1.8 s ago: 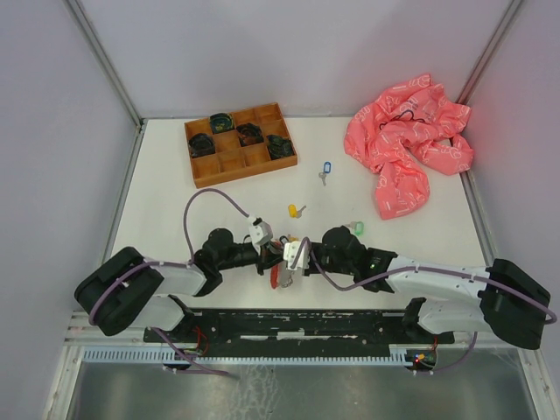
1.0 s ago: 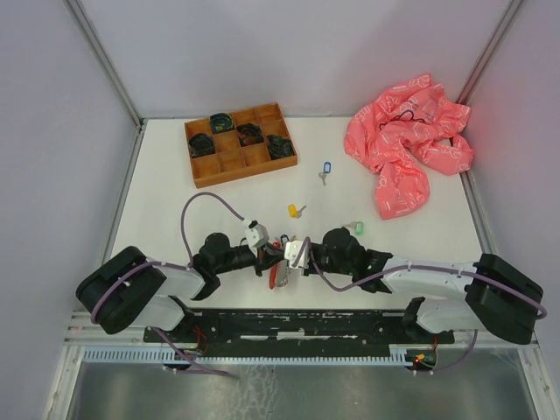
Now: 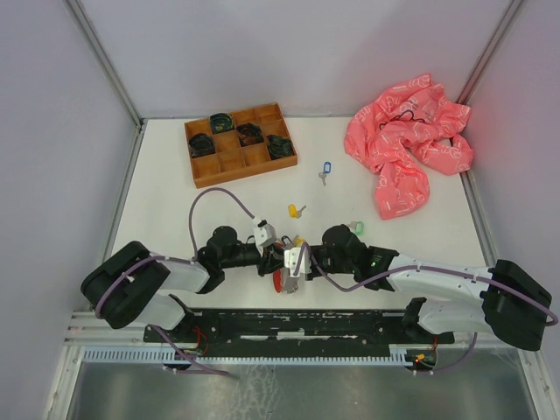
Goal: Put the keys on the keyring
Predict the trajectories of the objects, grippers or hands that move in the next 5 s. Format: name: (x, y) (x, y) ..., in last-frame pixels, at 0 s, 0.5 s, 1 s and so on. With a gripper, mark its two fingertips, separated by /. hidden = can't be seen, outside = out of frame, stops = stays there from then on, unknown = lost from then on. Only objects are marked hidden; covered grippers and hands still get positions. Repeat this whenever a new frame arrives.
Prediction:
red-handled keyring with tagged keys: (286, 268) (286, 267) (284, 264) (281, 261) (280, 260) (280, 258) (278, 254) stops
robot's left gripper: (292, 256)/(294, 261) (295, 259)/(295, 259) (292, 254)/(292, 254) (290, 251)/(290, 251) (289, 251)/(289, 251) (287, 251)/(287, 251) (284, 250)/(284, 250) (274, 246)/(278, 248) (266, 248)/(271, 250) stops
robot's right gripper: (294, 261)/(294, 261) (295, 260)/(295, 260) (300, 254)/(300, 254) (294, 256)/(294, 256) (303, 254)/(305, 247) (302, 258)/(304, 253) (300, 261)/(304, 253) (288, 254)/(292, 246) (282, 254)/(286, 250) stops

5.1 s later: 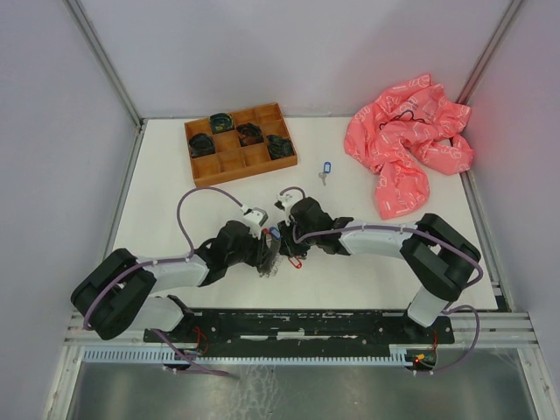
robot's right gripper: (280, 251)/(284, 249) (279, 253)/(282, 251) (279, 252)/(279, 252) (288, 249)/(291, 247) (282, 257)/(285, 256) (283, 256)/(287, 254) (283, 254)/(284, 254) (286, 248)/(286, 248) (284, 240)/(284, 240) (286, 242)/(286, 242) (297, 256)/(300, 252)

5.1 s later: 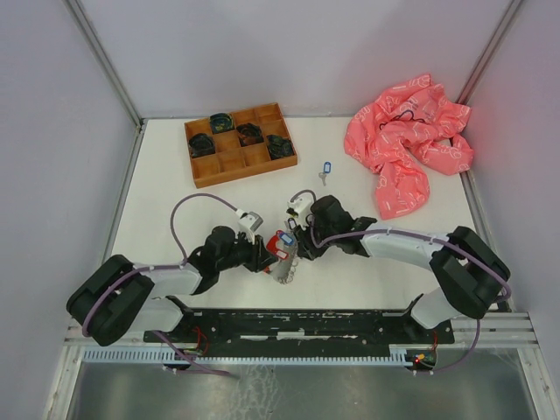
robot's left gripper: (274, 255)/(278, 258) (274, 260)/(278, 263) (274, 260)/(278, 262) (275, 261)/(278, 263) (275, 261)/(278, 263) (275, 261)/(278, 263) (275, 261)/(278, 263) (273, 256)/(276, 258) (272, 243)/(276, 246) (274, 243)/(278, 246) (283, 254)/(285, 257)
robot's right gripper: (298, 254)/(302, 249) (294, 263)/(298, 259) (289, 262)/(292, 259) (287, 262)/(290, 260) (290, 258)/(291, 257) (287, 263)/(290, 261) (285, 262)/(288, 261) (291, 253)/(291, 253) (288, 243)/(288, 243) (289, 247)/(289, 247) (288, 249)/(288, 249)

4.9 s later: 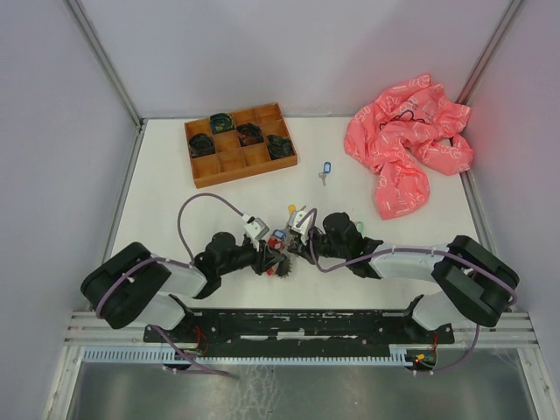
red-handled keyring with tagged keys: (280, 255) (281, 257) (281, 259) (282, 260) (286, 262) (286, 263) (284, 265) (282, 266) (280, 266) (279, 267) (275, 266)
robot's right gripper: (288, 249)/(288, 249) (287, 251)/(287, 251) (288, 253)/(288, 253) (290, 255)/(290, 255) (298, 257)/(298, 257) (301, 260)/(302, 257) (297, 262)/(300, 257) (293, 264)/(296, 259) (293, 265)/(295, 262) stops

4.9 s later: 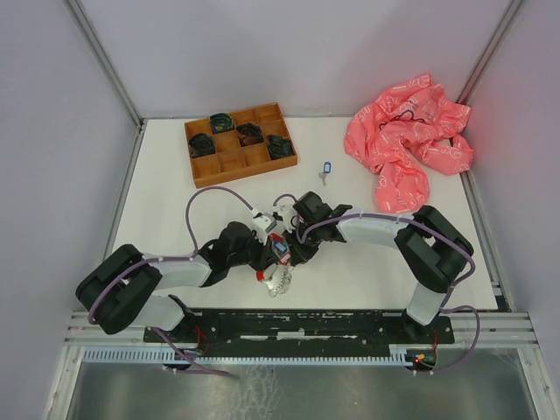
robot's left gripper: (276, 256)/(278, 257) (266, 247)/(270, 249) (260, 261)/(264, 262) (261, 260)/(264, 260) (261, 259)/(265, 260) (262, 259)/(265, 259) (262, 259)/(265, 259) (262, 259)/(265, 259) (262, 259)/(266, 259) (264, 257)/(268, 257) (262, 249)/(266, 250)
robot's right gripper: (292, 263)/(292, 263) (289, 260)/(291, 257) (285, 269)/(288, 263) (284, 268)/(287, 261) (284, 268)/(285, 266) (282, 268)/(284, 265) (283, 267)/(284, 265) (286, 264)/(288, 262) (287, 267)/(287, 266) (287, 256)/(287, 256) (284, 250)/(284, 250)

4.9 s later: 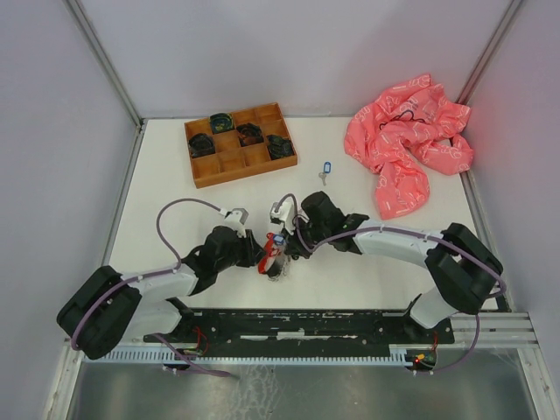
robot's left gripper: (262, 251)/(266, 251) (261, 241)/(266, 244) (271, 248)/(275, 254) (282, 252)/(284, 255) (286, 253)/(286, 253) (291, 251)/(291, 251) (285, 256)/(285, 256) stops
robot's right gripper: (285, 252)/(285, 252) (281, 243)/(281, 243) (285, 250)/(285, 250) (284, 251)/(284, 251) (285, 252)/(285, 252) (294, 249)/(295, 246) (294, 256)/(296, 250) (289, 259)/(289, 252) (286, 258)/(286, 253) stops

